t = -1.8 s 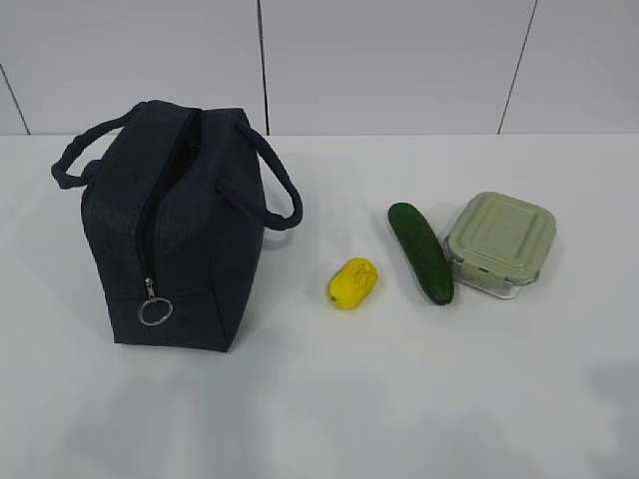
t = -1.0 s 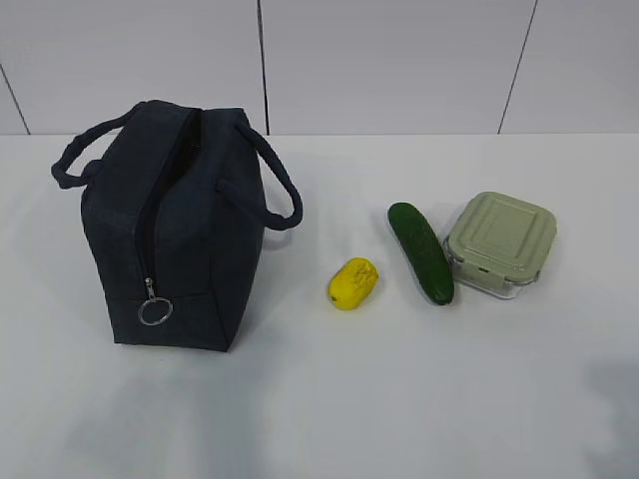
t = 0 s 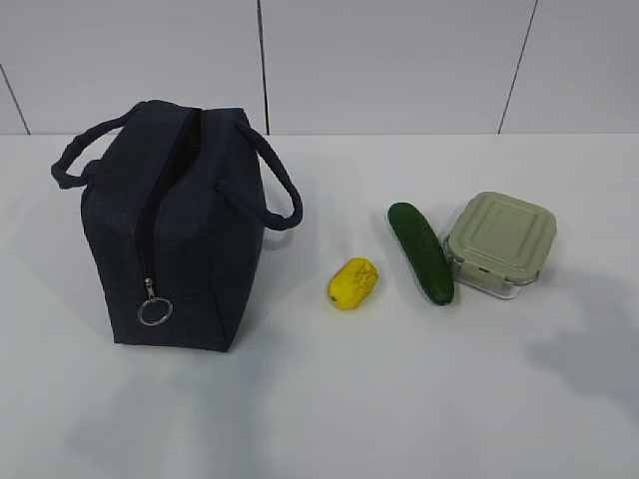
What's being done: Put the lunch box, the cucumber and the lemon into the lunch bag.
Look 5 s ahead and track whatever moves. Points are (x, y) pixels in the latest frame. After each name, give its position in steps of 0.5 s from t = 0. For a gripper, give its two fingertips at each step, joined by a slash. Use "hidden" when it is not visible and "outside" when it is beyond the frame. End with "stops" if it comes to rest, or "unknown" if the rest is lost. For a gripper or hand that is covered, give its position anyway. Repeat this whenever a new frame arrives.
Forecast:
robot's right gripper: outside outside (619, 269)/outside (526, 262)/(561, 276) (550, 226)/(573, 250) (567, 231)/(584, 256) (575, 224)/(593, 249) (554, 228)/(576, 261) (548, 226)/(570, 257) (539, 228)/(558, 260) (532, 234)/(549, 266)

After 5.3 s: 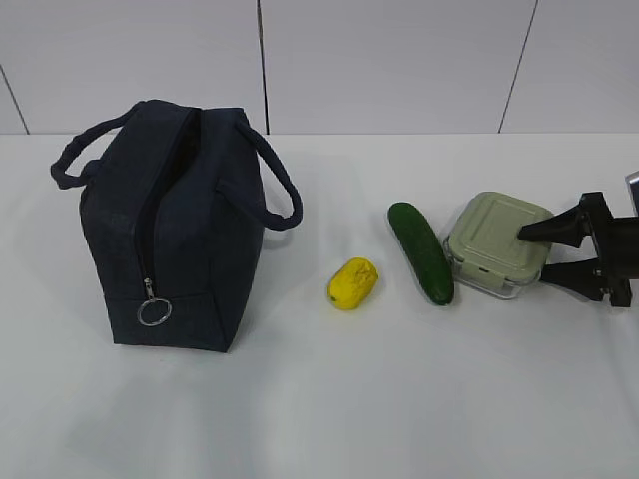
green-lidded lunch box: (500, 244) (497, 243) (496, 243) (493, 243) (490, 243) (489, 243) (489, 243) (487, 243) (486, 243) (493, 219) (500, 194)
robot's right gripper: (524, 236)/(539, 269) (518, 232)/(532, 264) (517, 235)/(531, 267) (516, 233)/(530, 265) (517, 235)/(527, 259) (517, 235)/(527, 259) (518, 236)/(527, 258) (516, 236)/(524, 258) (516, 237)/(524, 258) (521, 219)/(530, 240) (530, 190)/(538, 211)

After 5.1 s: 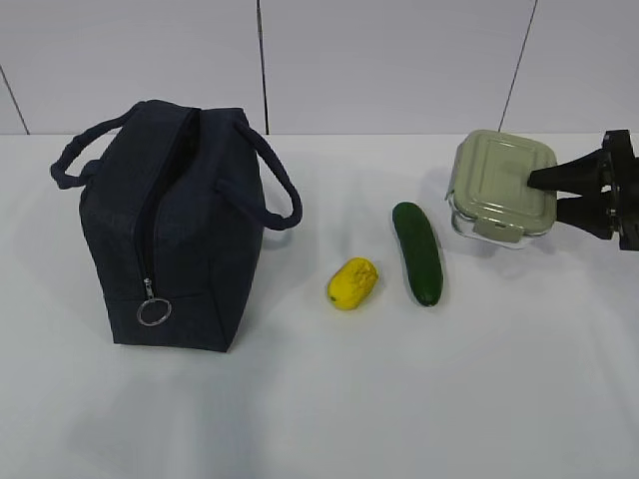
navy lunch bag: (174, 226) (174, 226) (174, 226) (174, 226) (174, 226) (173, 226) (173, 226) (178, 223) (198, 204) (197, 199) (191, 200)
green-lidded lunch box: (501, 188) (467, 184) (400, 191) (351, 151) (301, 112) (277, 106) (261, 111) (252, 101) (249, 98) (260, 128) (266, 163)
robot's left gripper: outside outside outside outside outside/(29, 178) (67, 146)/(96, 139) (114, 161)/(137, 153) (136, 164)/(137, 164) (181, 109)/(181, 109) (186, 102)/(186, 102) (209, 110)/(209, 110)
robot's right gripper: (532, 182)/(540, 204) (502, 175)/(510, 199) (431, 180)/(440, 204) (384, 111)/(392, 137) (340, 84)/(350, 113) (296, 98)/(309, 126) (292, 99)/(306, 127) (290, 89)/(302, 119) (285, 77)/(295, 110) (296, 129)/(311, 153) (287, 147)/(303, 169)

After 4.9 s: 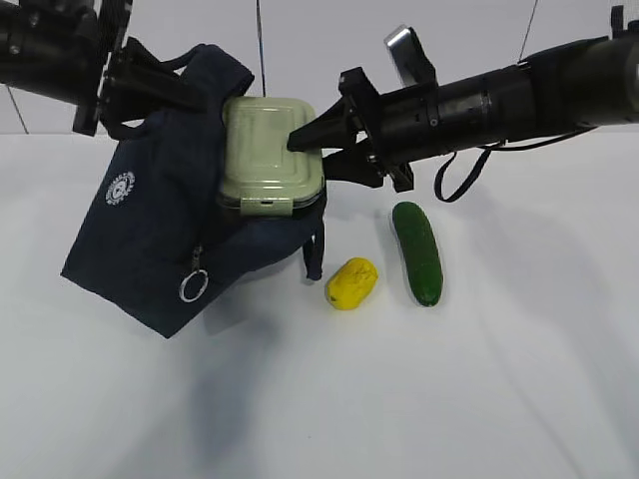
navy lunch bag: (190, 200) (198, 204) (196, 208) (192, 218) (188, 221) (186, 224) (185, 225) (184, 225) (183, 225) (180, 224) (177, 224)
green-lidded lunch box: (272, 160) (237, 179) (224, 194) (222, 204) (216, 216) (217, 224) (215, 230) (212, 233) (208, 235) (206, 234) (203, 233)
robot's left gripper: (202, 106)/(202, 106) (223, 120)/(223, 120) (226, 135)/(226, 135) (229, 147)/(229, 147) (230, 149)/(230, 149) (226, 157)/(226, 157) (226, 159)/(226, 159) (226, 161)/(226, 161) (217, 152)/(217, 152) (205, 149)/(205, 149) (204, 152)/(204, 152)
robot's right gripper: (293, 144)/(310, 166) (250, 168)/(267, 191) (238, 186)/(254, 208) (242, 189)/(258, 210) (233, 206)/(249, 226) (238, 225)/(257, 241) (240, 234)/(260, 250) (221, 213)/(247, 234) (248, 211)/(275, 222) (298, 180)/(330, 182) (359, 143)/(396, 140)

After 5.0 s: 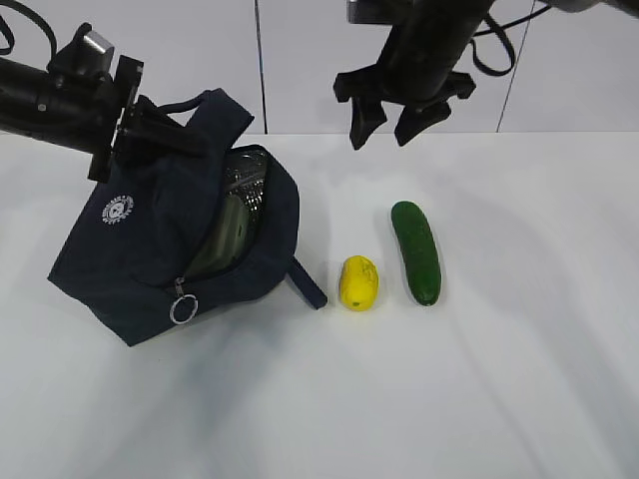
green cucumber: (418, 253) (418, 253) (418, 253) (418, 253) (418, 253) (418, 253) (420, 253) (422, 253) (406, 212) (349, 176) (282, 160)
robot's right gripper: (359, 143)/(396, 140) (403, 178)/(445, 174) (407, 208)/(449, 204) (399, 233)/(437, 228) (399, 243)/(436, 237) (402, 237)/(439, 231) (401, 250)/(438, 244) (408, 260)/(435, 255) (403, 220)/(428, 215) (341, 181)/(365, 184) (271, 157)/(294, 167)

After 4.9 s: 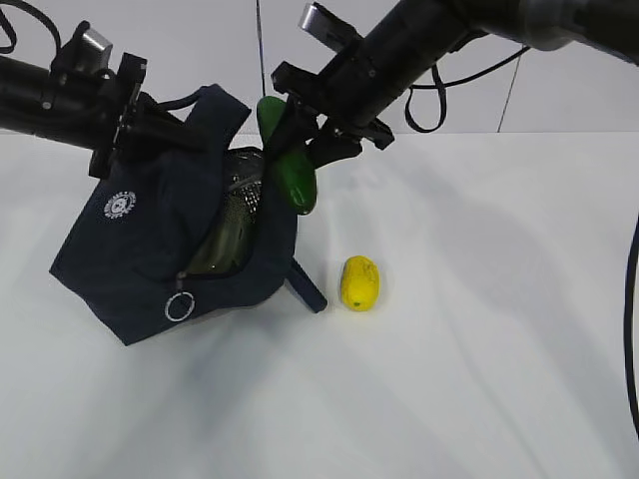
navy lunch bag: (178, 222) (182, 212) (185, 211) (186, 210) (186, 210) (186, 212) (186, 213) (185, 213) (183, 217) (181, 221) (179, 224)
green cucumber: (287, 155) (257, 188) (246, 181) hidden hidden hidden hidden hidden hidden hidden hidden
robot's left gripper: (203, 146)/(203, 146) (206, 131)/(206, 131) (209, 132)/(209, 132) (210, 131)/(210, 131) (210, 133)/(210, 133) (209, 138)/(209, 138) (209, 139)/(209, 139) (208, 140)/(208, 140) (201, 163)/(201, 163) stops
robot's right gripper: (274, 156)/(297, 166) (244, 188)/(266, 199) (224, 168)/(249, 182) (216, 174)/(249, 192) (248, 161)/(278, 178) (348, 132)/(384, 136) (384, 160)/(425, 160) (371, 195)/(415, 198) (351, 238)/(393, 245) (341, 265)/(381, 271) (340, 274)/(380, 280)

